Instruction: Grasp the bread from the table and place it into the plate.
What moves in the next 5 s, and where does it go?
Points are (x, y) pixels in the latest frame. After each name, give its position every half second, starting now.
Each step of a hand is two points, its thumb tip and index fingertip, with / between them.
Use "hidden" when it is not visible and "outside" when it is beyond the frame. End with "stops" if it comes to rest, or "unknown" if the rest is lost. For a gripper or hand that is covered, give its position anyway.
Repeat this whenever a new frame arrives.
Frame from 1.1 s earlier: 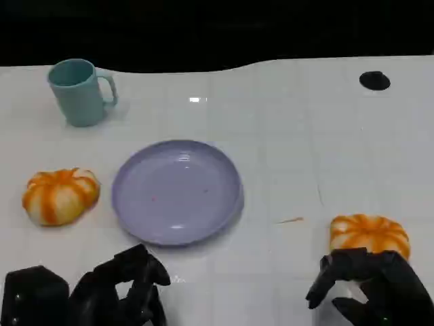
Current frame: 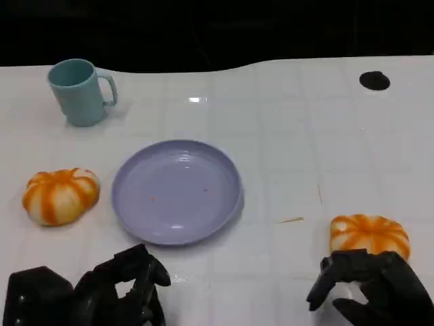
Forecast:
orange striped bread bun: (370, 247) (370, 247) (370, 247) (370, 247) (370, 247) (370, 247) (370, 247) (372, 248) (374, 250) (376, 251) (358, 219)
right black robot hand: (334, 302)/(311, 308) (338, 298)/(312, 292) (343, 288)/(311, 230) (342, 283)/(330, 179) (344, 296)/(325, 198) (359, 288)/(336, 199) (363, 291)/(340, 207) (363, 283)/(343, 220) (362, 275)/(347, 233) (361, 267)/(350, 247) (344, 234)/(338, 229)

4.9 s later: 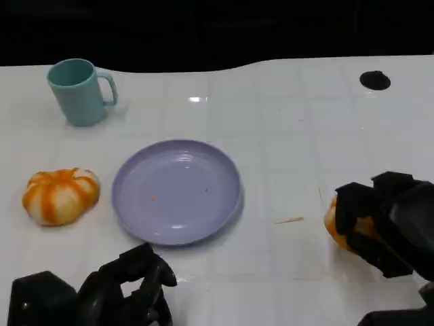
orange striped bread bun: (363, 222) (339, 204) (292, 183) (252, 175) (221, 177) (206, 189) (200, 200) (199, 203) stops
right black robot hand: (348, 238)/(342, 232) (330, 220)/(323, 215) (283, 200)/(276, 195) (243, 189)/(235, 184) (207, 185)/(201, 181) (187, 200)/(170, 180) (177, 215)/(151, 165) (196, 229)/(168, 171) (228, 243)/(204, 198) (277, 263)/(260, 249) (316, 290)/(303, 290)

